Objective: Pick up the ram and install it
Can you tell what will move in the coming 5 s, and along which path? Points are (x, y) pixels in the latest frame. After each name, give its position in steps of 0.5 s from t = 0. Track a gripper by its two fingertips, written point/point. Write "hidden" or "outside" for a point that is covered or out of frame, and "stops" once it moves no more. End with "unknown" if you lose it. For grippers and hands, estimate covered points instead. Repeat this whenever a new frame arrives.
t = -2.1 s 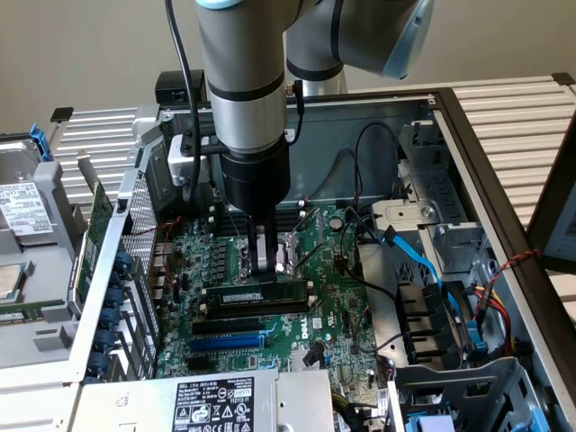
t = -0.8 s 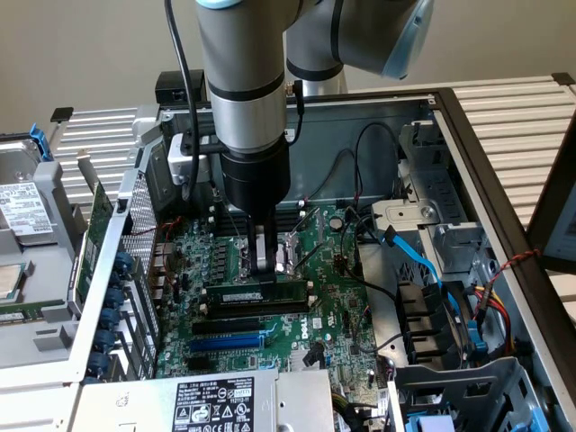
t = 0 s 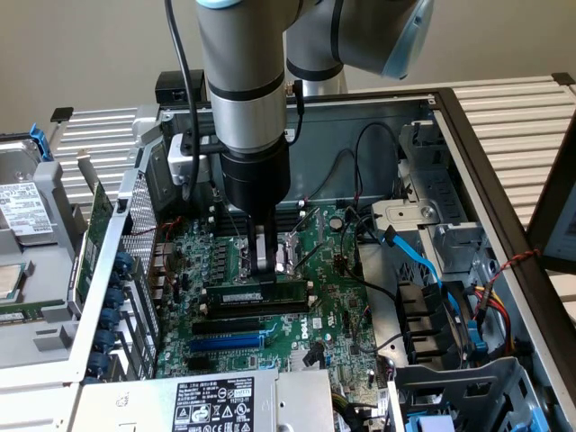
black two-finger gripper: (268, 299)/(267, 294) (268, 299)/(267, 295) (268, 300)/(267, 295) (268, 300)/(267, 296) (268, 301)/(267, 297) (267, 302)/(266, 297) (267, 302)/(266, 298) (266, 305)/(266, 294) (265, 305)/(264, 289) (264, 295)/(263, 280) (263, 287)/(262, 271)

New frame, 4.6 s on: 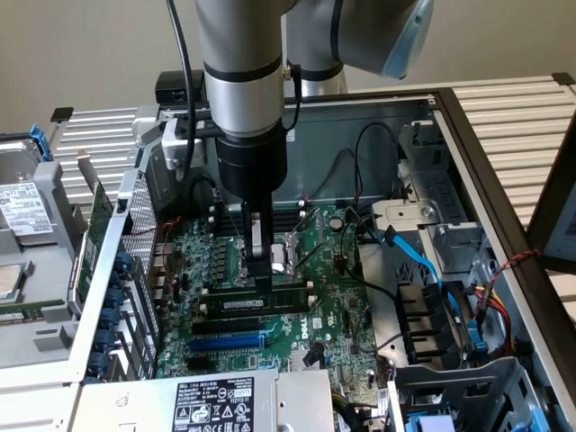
black two-finger gripper: (264, 293)/(263, 278) (263, 285)/(262, 270) (262, 281)/(262, 267) (262, 281)/(261, 267) (261, 283)/(260, 271) (259, 284)/(259, 275) (258, 286)/(258, 279) (256, 288)/(256, 283) stops

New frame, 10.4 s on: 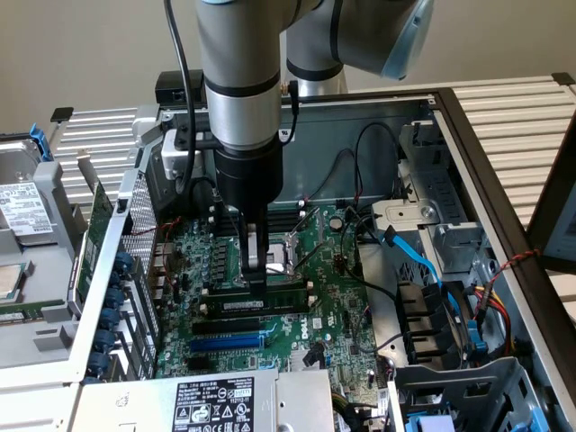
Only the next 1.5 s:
black two-finger gripper: (257, 295)/(257, 291) (258, 296)/(257, 291) (258, 290)/(257, 285) (256, 279)/(256, 274)

